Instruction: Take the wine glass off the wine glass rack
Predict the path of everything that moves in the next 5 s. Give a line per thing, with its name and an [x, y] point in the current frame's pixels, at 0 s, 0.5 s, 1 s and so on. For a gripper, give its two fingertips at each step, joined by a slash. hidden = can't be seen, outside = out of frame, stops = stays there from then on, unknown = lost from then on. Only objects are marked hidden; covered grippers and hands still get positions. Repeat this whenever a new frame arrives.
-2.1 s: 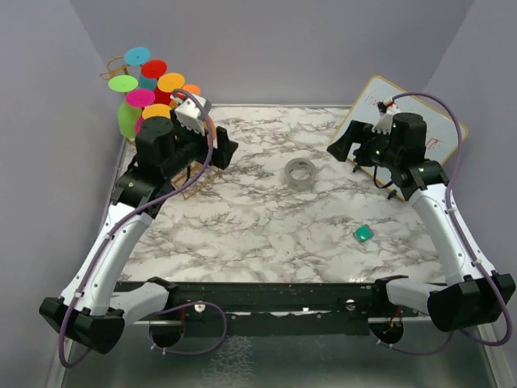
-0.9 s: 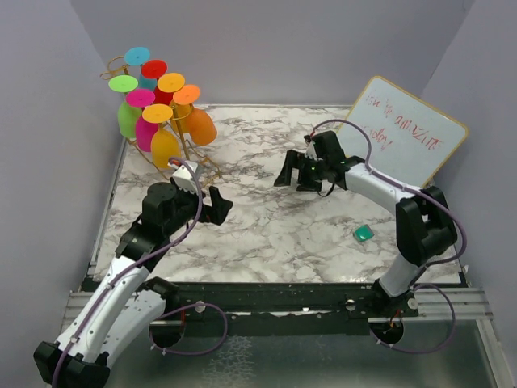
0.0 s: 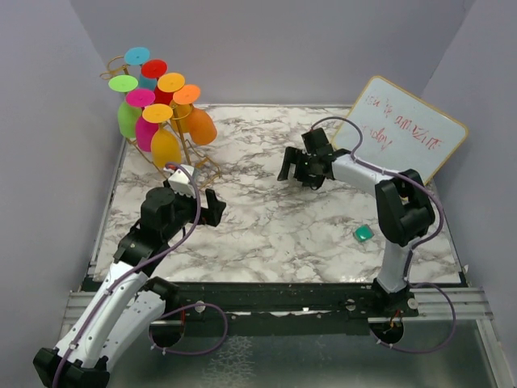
clear tape roll: [297, 168] [286, 150] [284, 146] stops
small green eraser: [363, 234] [363, 234] [363, 234] [366, 235] [369, 236] hidden hidden [386, 227] [393, 226] [393, 226] hidden
robot's left gripper: [198, 196]/[225, 203] [195, 196]/[223, 203] [196, 194]/[224, 201] [198, 193]/[226, 199] [198, 192]/[225, 198] [197, 191]/[224, 197] [196, 191]/[224, 197] [197, 192]/[224, 197] [192, 190]/[220, 194] [184, 190]/[213, 191] [179, 190]/[209, 192]
robot's right gripper: [280, 179]/[302, 184] [268, 156]/[289, 161] [291, 184]/[314, 189] [322, 220]/[348, 228] [337, 224]/[364, 234] [351, 223]/[376, 236] [354, 217]/[378, 232] [352, 211]/[376, 224] [357, 201]/[381, 214] [304, 185]/[322, 192] [272, 146]/[289, 154]

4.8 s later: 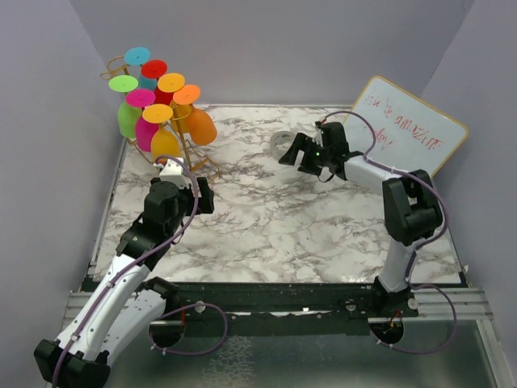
yellow wine glass: [163, 137] [163, 137] [163, 137] [163, 137] [163, 137] [163, 137] [163, 137] [163, 137] [162, 138] [155, 138] [149, 137]
clear tape roll: [284, 145] [280, 137] stops
robot's left gripper: [183, 191]/[212, 191] [170, 183]/[201, 186] [176, 175]/[208, 177] [162, 162]/[191, 155] [157, 156]/[184, 147] [148, 132]/[171, 120] [137, 123]/[156, 112] [139, 120]/[151, 113] [143, 117]/[151, 112] [145, 115]/[149, 113] [144, 111]/[145, 110]
robot's right gripper: [281, 161]/[298, 169] [269, 139]/[286, 146] [280, 156]/[299, 162] [304, 155]/[324, 163] [307, 163]/[327, 172] [312, 158]/[333, 167] stops

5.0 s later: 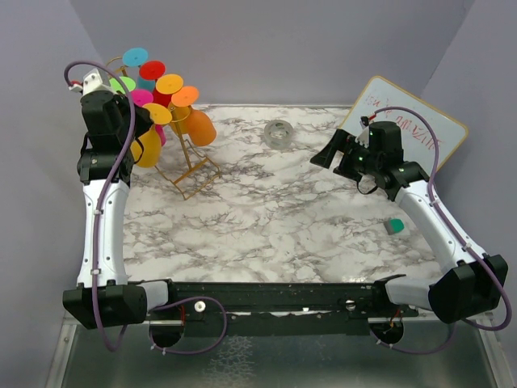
yellow wine glass: [149, 137] [145, 135] [146, 137] [144, 138] [142, 139] [142, 141] [143, 144] [145, 147] [139, 149] [136, 154] [136, 155]
gold wire wine glass rack: [163, 134] [163, 134] [163, 134] [163, 135] [162, 136] [161, 138] [161, 138] [161, 138] [157, 143] stops
robot's left gripper: [144, 111]/[145, 110] [143, 109]/[143, 109] [145, 113]/[145, 113] [142, 115]/[142, 115] [141, 115]/[141, 115] [138, 118]/[138, 118] [136, 124]/[136, 124] [134, 125]/[134, 125] [126, 127]/[126, 127] [124, 134]/[124, 134] [122, 133]/[122, 133]

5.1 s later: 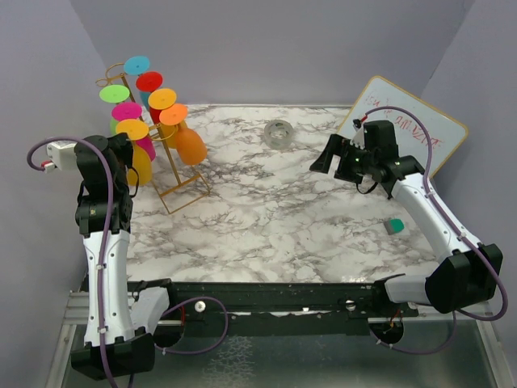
yellow wine glass: [137, 155] [127, 159] [121, 174] [160, 189] [187, 193] [207, 201] [234, 198] [239, 193] [241, 189] stops
robot's left gripper: [122, 133]/[122, 133] [112, 135]/[112, 135] [109, 153]/[109, 153] [162, 174]/[162, 174] [189, 182]/[189, 182] [201, 191]/[201, 191] [236, 192]/[236, 192] [238, 182]/[238, 182] [239, 180]/[240, 180] [239, 191]/[244, 192] [243, 193]/[243, 193]
robot's right gripper: [312, 167]/[335, 175] [313, 168]/[335, 175] [311, 168]/[332, 174] [302, 171]/[320, 177] [291, 172]/[300, 182] [276, 170]/[281, 174] [260, 185]/[264, 187] [256, 191]/[257, 192] stops

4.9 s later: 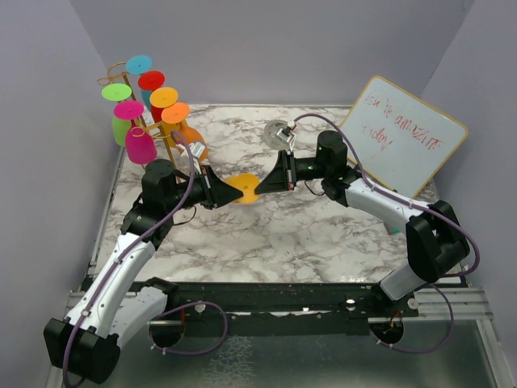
yellow wine glass: [242, 188] [235, 184] [240, 191] [253, 198] [261, 204] [264, 206] [267, 207] [269, 207] [270, 207] [269, 204] [270, 199]
robot's left gripper: [242, 192]/[243, 192] [239, 196]/[239, 196] [240, 211]/[240, 211] [242, 230]/[242, 230] [243, 236]/[243, 236] [244, 237]/[244, 237] [244, 238]/[244, 238] [244, 238]/[244, 238] [245, 233]/[243, 241] [243, 222]/[242, 244] [233, 206]/[241, 238]
robot's right gripper: [255, 191]/[255, 191] [254, 189]/[255, 189] [278, 165]/[282, 167] [284, 167]/[284, 169] [287, 170]/[284, 170] [278, 185]/[273, 184] [279, 188]/[275, 188] [277, 193]/[276, 193] [277, 194]/[276, 194] [275, 191]/[274, 191] [270, 187]/[270, 187]

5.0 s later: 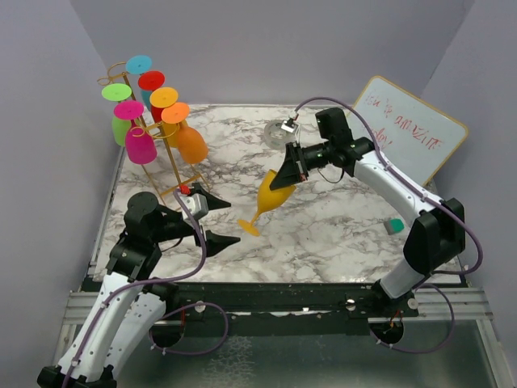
yellow wine glass: [270, 199] [288, 180] [308, 170] [318, 163] stops
robot's left gripper: [233, 206]/[241, 238] [225, 206]/[239, 233] [214, 195]/[234, 215] [206, 192]/[229, 208] [203, 193]/[227, 207] [197, 190]/[223, 200] [194, 183]/[221, 189] [187, 176]/[215, 177] [182, 169]/[211, 164] [175, 170]/[204, 163] [168, 195]/[194, 185]
robot's right gripper: [270, 187]/[270, 187] [283, 167]/[283, 167] [311, 152]/[311, 152] [311, 150]/[311, 150] [309, 151]/[309, 151] [310, 150]/[311, 150] [306, 146]/[312, 146] [296, 136]/[317, 136] [268, 138]/[282, 138] [238, 139]/[247, 142] [202, 116]/[212, 119]

